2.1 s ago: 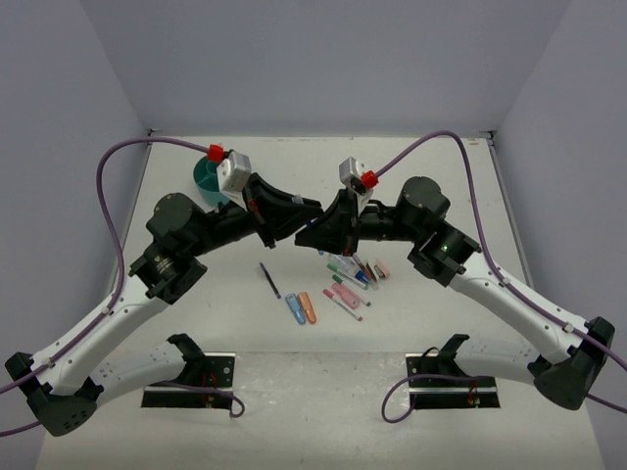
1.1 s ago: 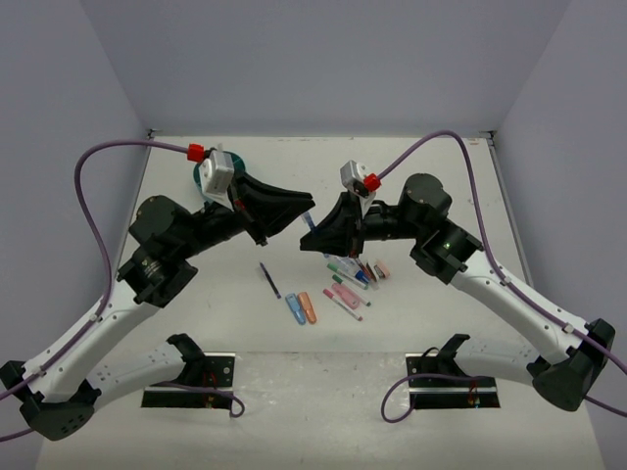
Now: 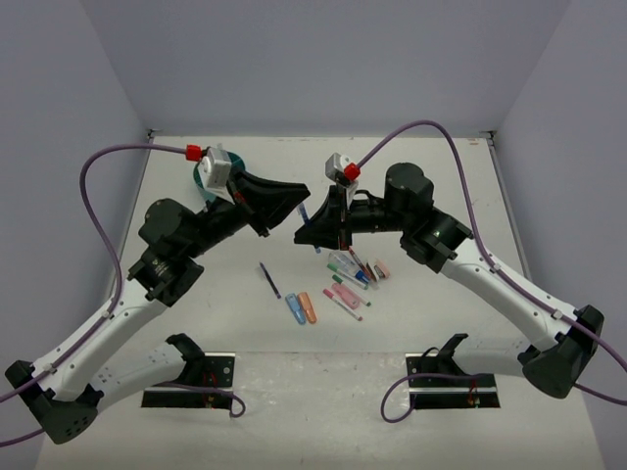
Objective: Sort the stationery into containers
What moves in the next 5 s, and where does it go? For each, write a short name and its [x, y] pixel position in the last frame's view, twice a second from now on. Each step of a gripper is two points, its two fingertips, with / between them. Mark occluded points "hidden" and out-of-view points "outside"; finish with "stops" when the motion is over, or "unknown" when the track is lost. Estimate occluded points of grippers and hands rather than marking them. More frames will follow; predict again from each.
blue pen with clear cap: [309, 225] [310, 220] [301, 211] [261, 148] hidden hidden hidden [217, 161] stops
dark purple pen: [270, 280] [270, 280] [270, 280] [270, 280] [270, 280] [270, 280] [270, 280] [270, 280] [270, 280] [274, 277] [293, 251]
robot's left gripper: [309, 188]/[311, 191] [318, 200]/[321, 205] [311, 197]/[312, 199] [205, 109]/[207, 108] [189, 122]/[191, 121] [200, 147]/[202, 146] [191, 148]/[218, 131] [186, 182]/[214, 161] [181, 229]/[213, 213] [175, 233]/[208, 218] [180, 234]/[213, 220]
robot's right gripper: [294, 238]/[295, 235] [298, 233]/[298, 231] [296, 248]/[303, 214] [327, 233]/[351, 210] [329, 235]/[352, 211] [325, 238]/[347, 213] [309, 235]/[332, 218] [276, 256]/[288, 249] [268, 281]/[280, 274] [273, 278]/[279, 274] [281, 270]/[282, 270]

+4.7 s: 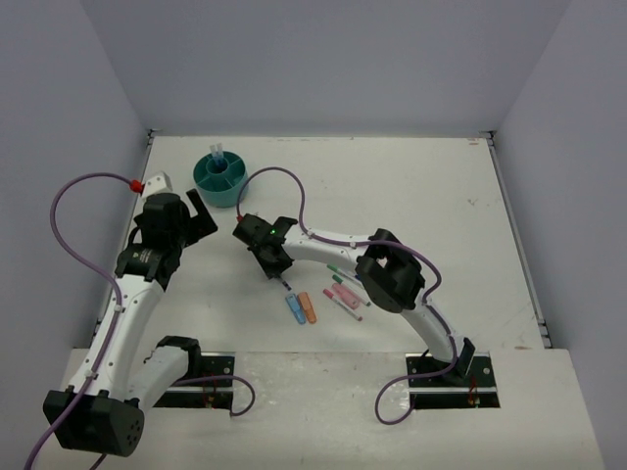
dark purple pen: [277, 274] [304, 235] [323, 219] [329, 219] [328, 219] [302, 246] [284, 257] [285, 244] [286, 235] stops
clear pen cap: [255, 271] [255, 271] hidden hidden hidden hidden [269, 194] [275, 196] stops
robot's left gripper: [175, 234]/[209, 218] [198, 241]/[230, 227] [248, 268]/[270, 256] [252, 278]/[263, 271] [258, 273]/[259, 273] [258, 232]/[259, 232] [269, 192]/[270, 192] [274, 194]/[274, 194] stops
robot's right gripper: [276, 274]/[282, 270] [292, 256]/[293, 256] [330, 194]/[331, 194] [330, 218]/[331, 218] [327, 219]/[328, 219] [307, 261]/[307, 261] [283, 255]/[284, 255] [284, 236]/[285, 236] [287, 232]/[287, 232] stops

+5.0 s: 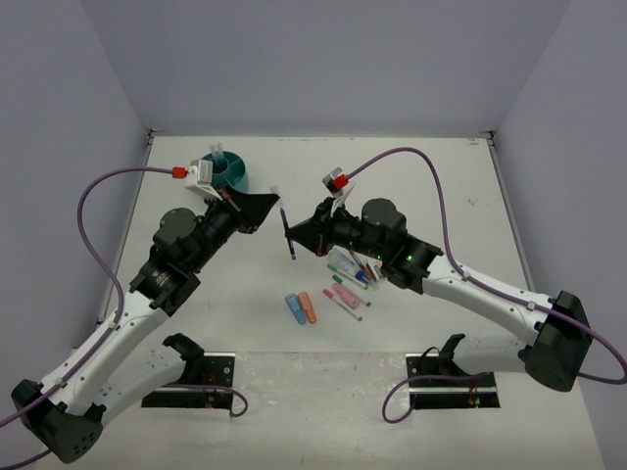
dark purple pen: [287, 232] [286, 234] [286, 236] [286, 238] [285, 239] [285, 239] [284, 237] [282, 234] [280, 226] [279, 214] [276, 210]
clear pen cap: [277, 196] [276, 196] [274, 196] [272, 197] [271, 197] [269, 198] [269, 199] [270, 200] [269, 195] [270, 184] [266, 181]
robot's right gripper: [287, 231]/[288, 231] [288, 233]/[288, 232] [286, 234]/[286, 234] [283, 230]/[284, 229] [284, 236]/[284, 236] [284, 238]/[285, 238] [282, 235]/[283, 234] [282, 232]/[282, 231] [282, 224]/[282, 223] [279, 216]/[279, 215] [277, 210]/[278, 209]

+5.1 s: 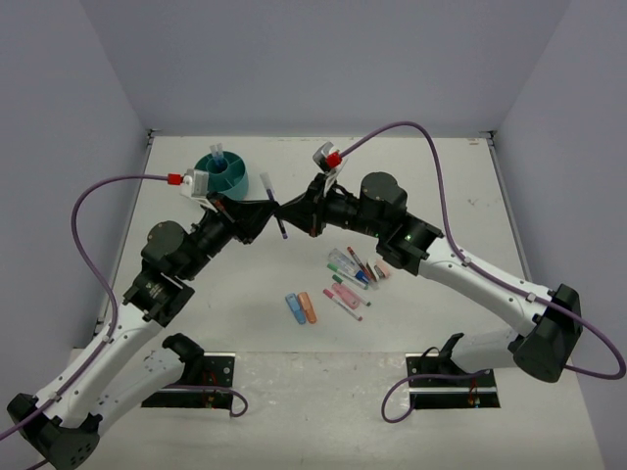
dark purple pen: [275, 211] [276, 213] [277, 214] [281, 225] [287, 237] [285, 226] [282, 216] [279, 221] [294, 224] [300, 224] [296, 221]
clear pen cap: [265, 181] [265, 185] [266, 185] [271, 200] [277, 216] [274, 203] [271, 192] [271, 197] [288, 195] [295, 194] [287, 190]
robot's left gripper: [273, 201]/[276, 202] [275, 202]/[276, 202] [271, 192]/[288, 210] [256, 170]/[269, 183] [277, 189]/[281, 196] [285, 191]/[286, 193] [272, 170]/[274, 171] [270, 170]/[272, 171] [295, 190]/[298, 196] [306, 199]/[307, 201] [303, 201]/[304, 203]
robot's right gripper: [276, 211]/[277, 210] [272, 221]/[277, 212] [270, 225]/[270, 223] [271, 241]/[272, 239] [278, 247]/[278, 246] [279, 242]/[279, 241] [272, 221]/[273, 220] [265, 230]/[265, 229] [287, 238]/[288, 236] [290, 238]/[290, 237] [292, 233]/[293, 231]

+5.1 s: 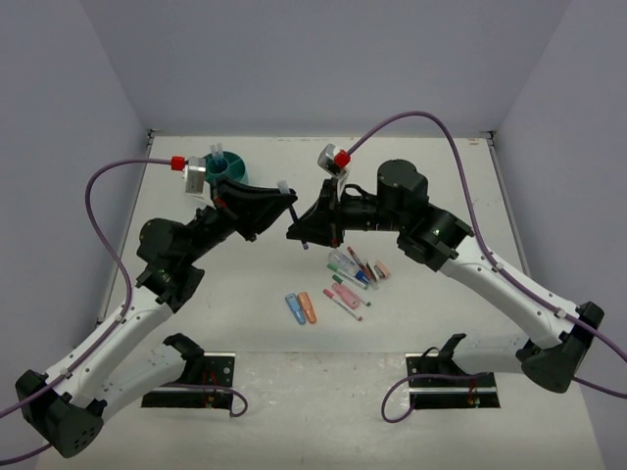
dark purple pen: [295, 219] [300, 213] [303, 221] [300, 215] [267, 164] hidden hidden hidden hidden [218, 162] [218, 162]
clear pen cap: [284, 189] [294, 184] [297, 193] [298, 196] hidden hidden hidden hidden hidden [215, 154] [215, 154]
robot's left gripper: [298, 197]/[299, 198] [297, 185]/[309, 206] [303, 181]/[310, 195] [316, 199]/[316, 201] [242, 132]/[244, 131] [190, 113]/[192, 112] [204, 132]/[206, 131] [205, 150]/[213, 146] [192, 145]/[215, 130] [190, 166]/[219, 147] [214, 229]/[247, 221]
robot's right gripper: [289, 228]/[289, 227] [291, 226]/[291, 224] [295, 236]/[295, 234] [296, 242]/[298, 226] [319, 230]/[347, 210] [329, 230]/[357, 210] [328, 234]/[355, 214] [330, 233]/[358, 212] [331, 231]/[359, 211] [350, 228]/[366, 223] [353, 248]/[358, 246]

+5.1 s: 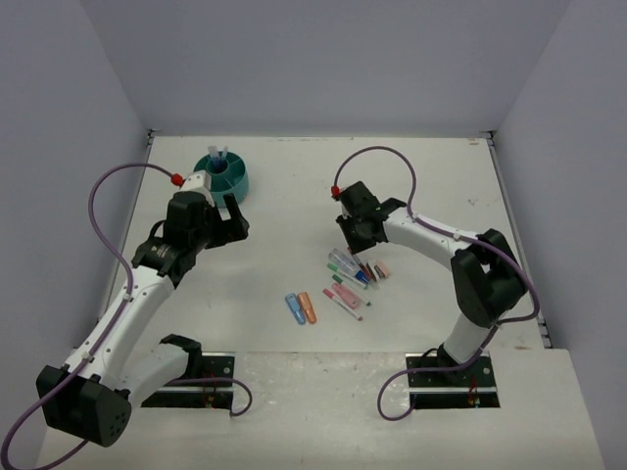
red pen: [362, 267] [362, 268] [362, 268] [362, 268] [361, 265] [353, 251] [347, 238] [342, 224] [336, 210] [332, 208] [326, 194]
robot's left gripper: [213, 231]/[247, 224] [213, 233]/[246, 226] [213, 233]/[246, 227] [213, 237]/[246, 231] [213, 237]/[247, 231] [214, 237]/[248, 231] [262, 232]/[284, 233] [301, 229]/[309, 243] [316, 226]/[322, 236] [318, 225]/[318, 226] [305, 201]/[306, 201]
robot's right gripper: [352, 251]/[357, 249] [349, 260]/[352, 258] [344, 265]/[347, 264] [348, 256]/[356, 253] [351, 255]/[355, 253] [346, 243]/[347, 243] [345, 197]/[346, 198] [352, 197]/[353, 198] [350, 195]/[351, 195] [347, 196]/[348, 196] [341, 190]/[352, 209]

